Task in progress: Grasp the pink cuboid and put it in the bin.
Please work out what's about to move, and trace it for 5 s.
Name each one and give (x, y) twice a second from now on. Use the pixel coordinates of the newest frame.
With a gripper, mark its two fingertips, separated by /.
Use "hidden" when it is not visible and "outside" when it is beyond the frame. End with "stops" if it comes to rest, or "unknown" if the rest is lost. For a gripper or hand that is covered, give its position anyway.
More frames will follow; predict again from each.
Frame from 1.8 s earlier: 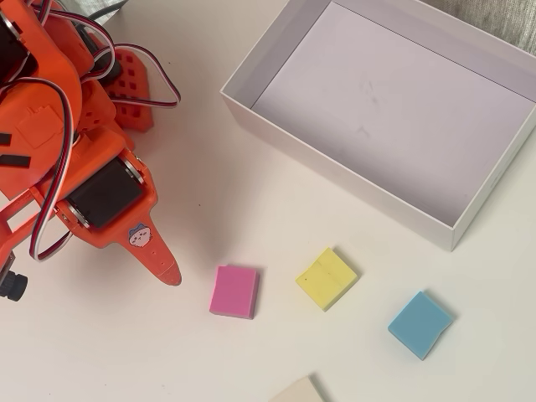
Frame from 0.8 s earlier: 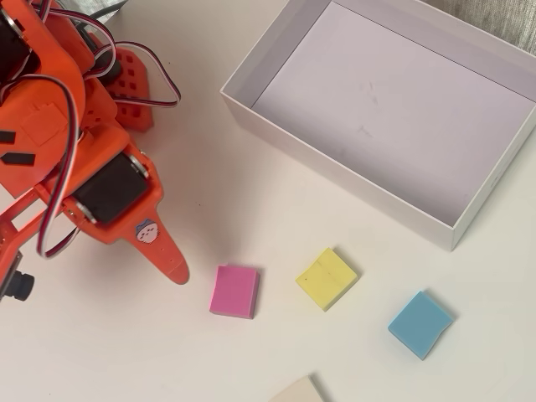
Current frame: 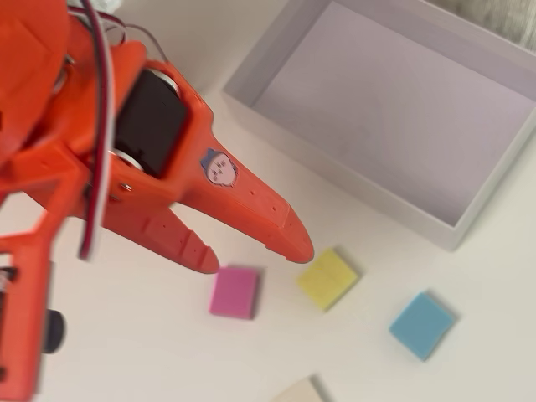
pink cuboid: (234, 291) (234, 291) (234, 291) (234, 291) (226, 292) (223, 290) (271, 235) (367, 71) (365, 123) (364, 147) (364, 147)
orange gripper: (308, 259)/(215, 270) (279, 273)/(194, 273) (259, 286)/(179, 279) (271, 296)/(193, 289) (256, 300)/(195, 292) (246, 297)/(201, 291) (297, 233)/(247, 243) (394, 47)/(344, 83) (393, 54)/(341, 95) (339, 118)/(300, 156) (237, 231)/(224, 261)

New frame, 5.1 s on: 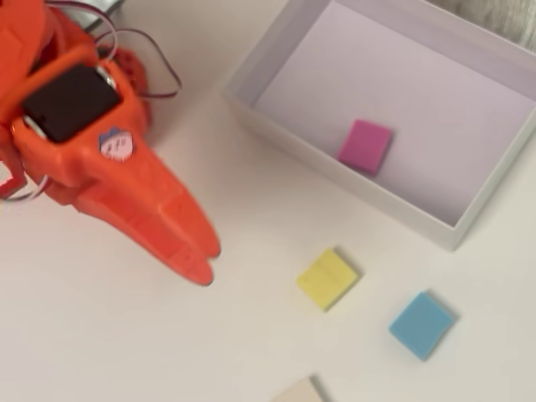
orange gripper: (217, 254)/(209, 282) (203, 256)/(197, 266) (193, 257)/(190, 255) stops

